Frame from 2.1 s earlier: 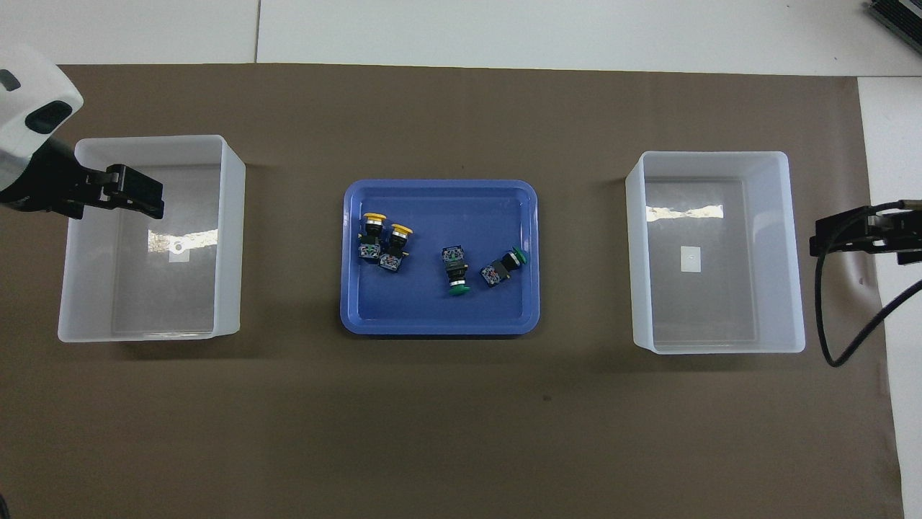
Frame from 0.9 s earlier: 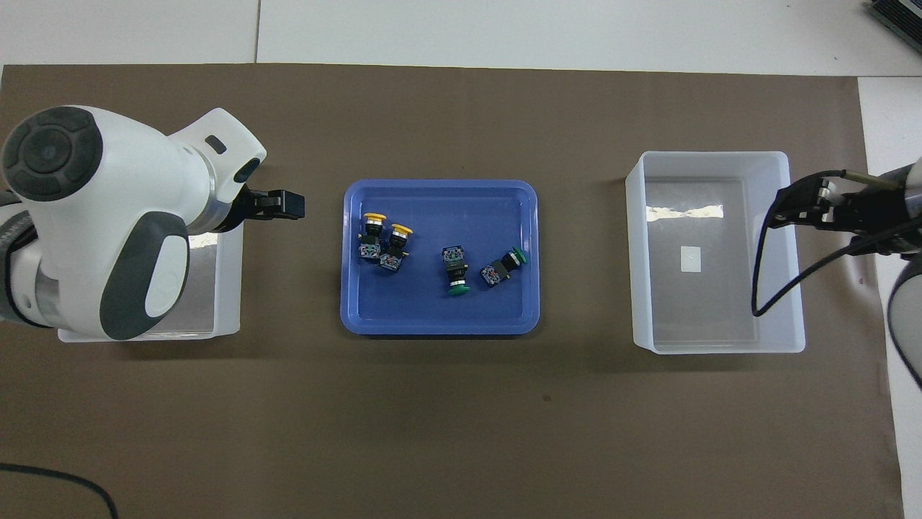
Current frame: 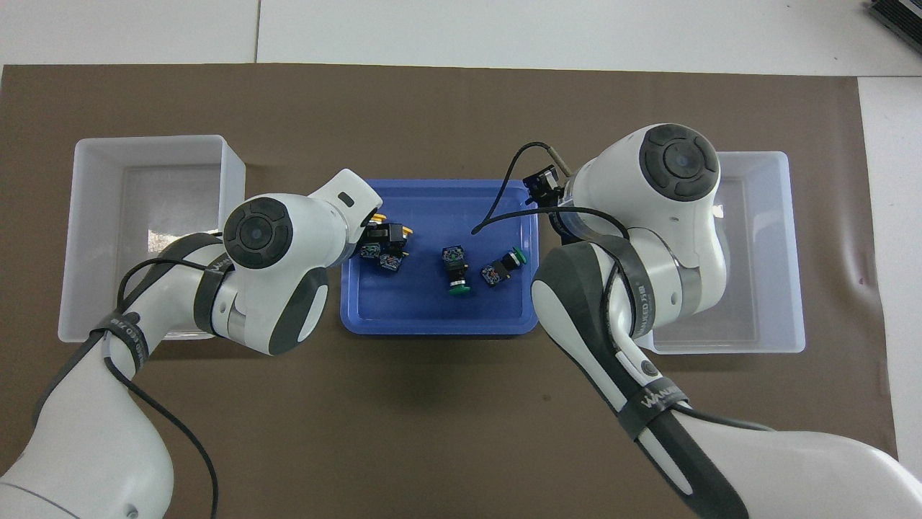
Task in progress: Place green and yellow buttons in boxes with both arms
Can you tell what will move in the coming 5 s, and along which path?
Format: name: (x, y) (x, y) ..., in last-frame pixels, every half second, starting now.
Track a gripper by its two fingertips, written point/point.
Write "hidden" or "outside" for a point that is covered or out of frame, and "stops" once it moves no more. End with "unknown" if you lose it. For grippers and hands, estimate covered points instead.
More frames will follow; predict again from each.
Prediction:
green push button: (504, 267) (504, 267) (504, 267) (500, 257) (538, 237) (655, 218) (731, 215) (700, 222) (694, 226) (694, 226) hidden
robot's left gripper: (388, 230)/(338, 233) (406, 239)/(357, 240) (418, 246)/(371, 249) (418, 244)/(373, 249) (406, 234)/(358, 241) (382, 215)/(334, 225) (384, 220)/(337, 230) (381, 221)/(338, 230) (379, 220)/(340, 229) (379, 207)/(338, 218) (387, 217)/(352, 229)
robot's right gripper: (561, 251)/(532, 202) (510, 278)/(495, 228) (505, 288)/(492, 241) (496, 272)/(491, 252) (523, 251)/(513, 228) (677, 222)/(655, 210) (740, 220)/(717, 222) (711, 222)/(690, 230) (740, 209)/(691, 224) (688, 203)/(631, 208) (553, 226)/(498, 230)

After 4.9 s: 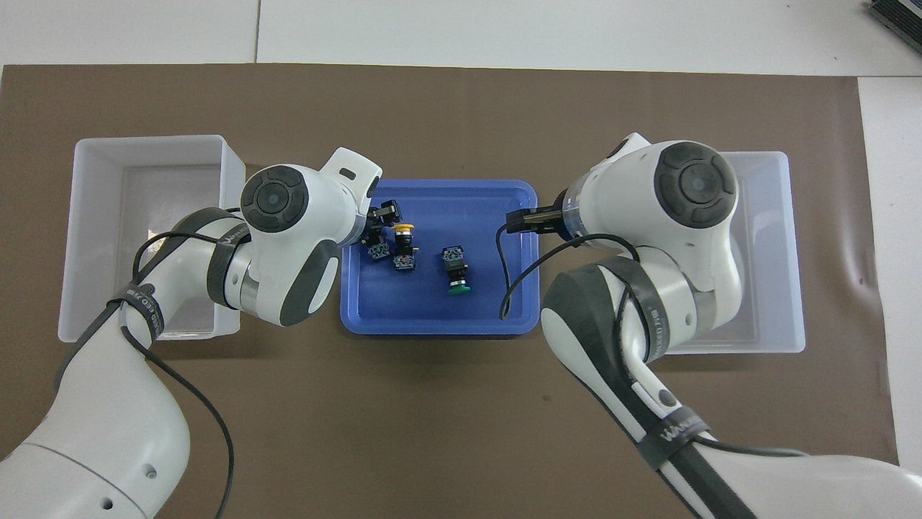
yellow push button: (375, 239) (375, 239) (373, 236) (348, 220) (251, 196) (163, 198) (184, 198) (195, 189) stops
green push button: (455, 270) (455, 270) (458, 268) (499, 252) (635, 217) (713, 247) (689, 265) (683, 271) stops
robot's left gripper: (387, 217)/(351, 229) (381, 222)/(360, 230) (379, 223)/(363, 229) (360, 200)/(344, 208) (244, 173)/(225, 180) (166, 182)/(146, 184) (190, 200)/(171, 201) (186, 183)/(152, 184) (291, 180)/(258, 187) (377, 205)/(348, 214) (418, 227)/(385, 235)
robot's right gripper: (578, 220)/(522, 224) (507, 241)/(457, 249) (476, 256)/(443, 263) (492, 242)/(469, 246) (662, 194)/(636, 199) (714, 234)/(694, 244) (693, 251)/(672, 268) (720, 210)/(670, 225) (773, 198)/(712, 195) (879, 229)/(806, 215) (919, 253)/(843, 236)

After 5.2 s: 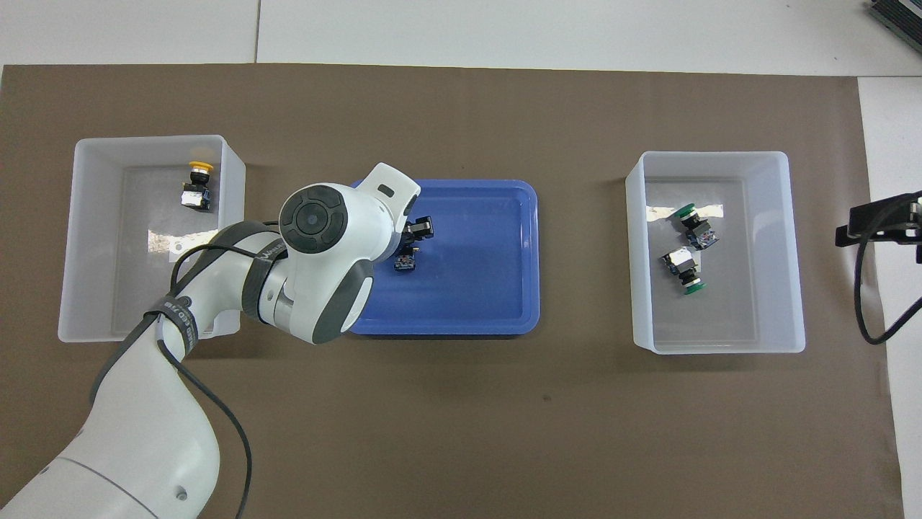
yellow push button: (405, 248) (408, 248) (376, 216) (267, 190) (155, 181) (140, 183) (155, 184) (164, 182) (167, 183) stops
robot's left gripper: (418, 231)/(386, 239) (418, 244)/(397, 248) (387, 213)/(366, 220) (262, 171)/(238, 178) (164, 178)/(139, 180) (149, 182)/(125, 183) (167, 184)/(145, 186) (175, 180)/(153, 182) (183, 179)/(142, 181) (175, 173)/(131, 175) (161, 169)/(111, 174)
robot's right gripper: (918, 253)/(842, 237) (916, 251)/(839, 239) (918, 252)/(840, 241) (907, 248)/(826, 242) (904, 250)/(823, 244) (903, 254)/(822, 248) (905, 255)/(824, 249) (903, 252)/(823, 253) stops

